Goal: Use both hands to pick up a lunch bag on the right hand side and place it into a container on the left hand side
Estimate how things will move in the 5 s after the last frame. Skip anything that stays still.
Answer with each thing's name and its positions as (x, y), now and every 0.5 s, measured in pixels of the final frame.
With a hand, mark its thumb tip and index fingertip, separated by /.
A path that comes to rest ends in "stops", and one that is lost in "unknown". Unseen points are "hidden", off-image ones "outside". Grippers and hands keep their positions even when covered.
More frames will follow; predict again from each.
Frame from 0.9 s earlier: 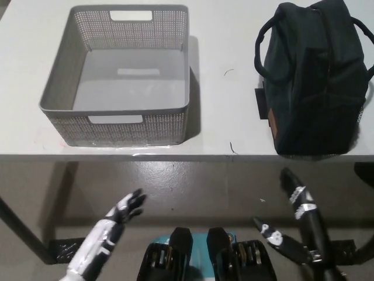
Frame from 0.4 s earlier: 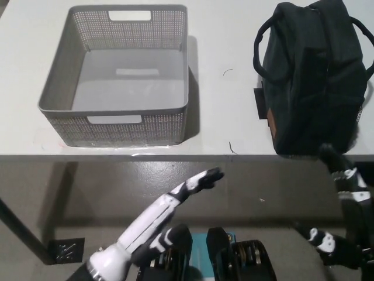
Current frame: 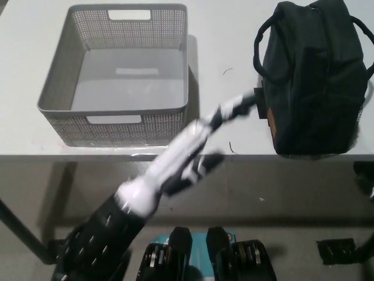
black lunch bag: (316, 78) (316, 78) (316, 78) (316, 78) (315, 78) (315, 77) (309, 76) (306, 80) (317, 88) (324, 62) (262, 20)
left robot hand: (222, 156)/(257, 94) (227, 30)/(249, 0) outside outside (230, 2)/(245, 4) (232, 12)/(242, 27) (246, 39)/(254, 52) (273, 74)/(282, 72) (292, 74)/(300, 68) (306, 38)/(313, 33) outside
right robot hand: outside outside outside outside outside outside (348, 69)/(363, 33) (337, 78)/(359, 46) (347, 86)/(370, 55) (355, 55)/(373, 24) (289, 0)/(321, 0)

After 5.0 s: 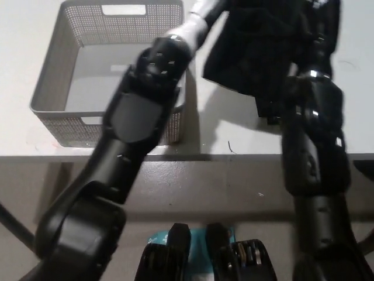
black lunch bag: (262, 20) (182, 4) (158, 2) (137, 10) (115, 28) (100, 41) (94, 53) (95, 54) (95, 54) (98, 57) (98, 57)
left robot hand: outside outside outside outside outside outside outside outside (15, 142)/(25, 94) (90, 243)/(111, 187) (150, 254)/(159, 218)
right robot hand: (289, 0)/(321, 0) outside outside outside (132, 0)/(155, 0) (122, 0)/(143, 0) outside outside (301, 109)/(351, 43) (272, 222)/(308, 175) (213, 262)/(239, 220)

